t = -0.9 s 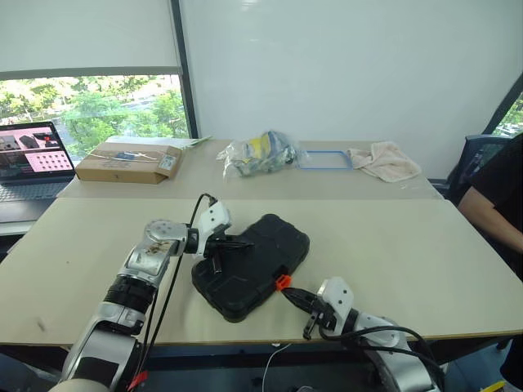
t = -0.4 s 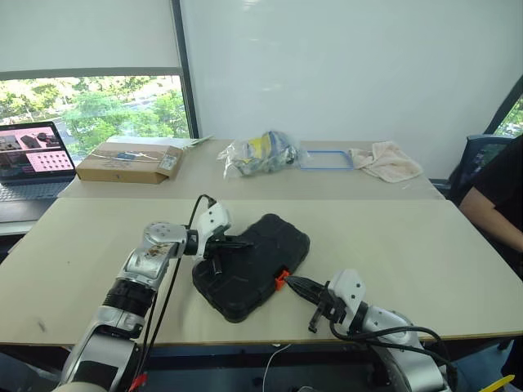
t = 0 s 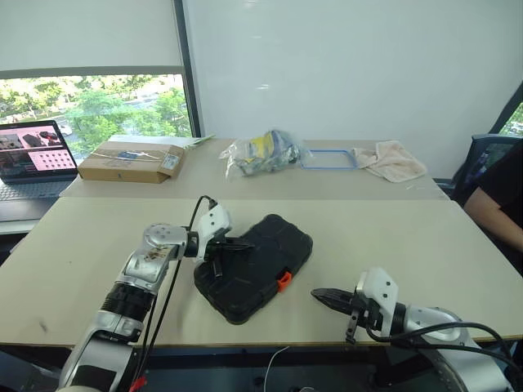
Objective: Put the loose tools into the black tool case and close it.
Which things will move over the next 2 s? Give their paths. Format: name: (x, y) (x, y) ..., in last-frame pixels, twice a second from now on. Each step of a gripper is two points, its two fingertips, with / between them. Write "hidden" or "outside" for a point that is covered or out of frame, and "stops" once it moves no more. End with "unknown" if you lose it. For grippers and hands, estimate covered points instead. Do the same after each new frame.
right gripper: (311, 293)/(312, 291) (287, 290)/(288, 287) (282, 288)/(284, 285) (281, 286)/(282, 284) (278, 284)/(279, 282)

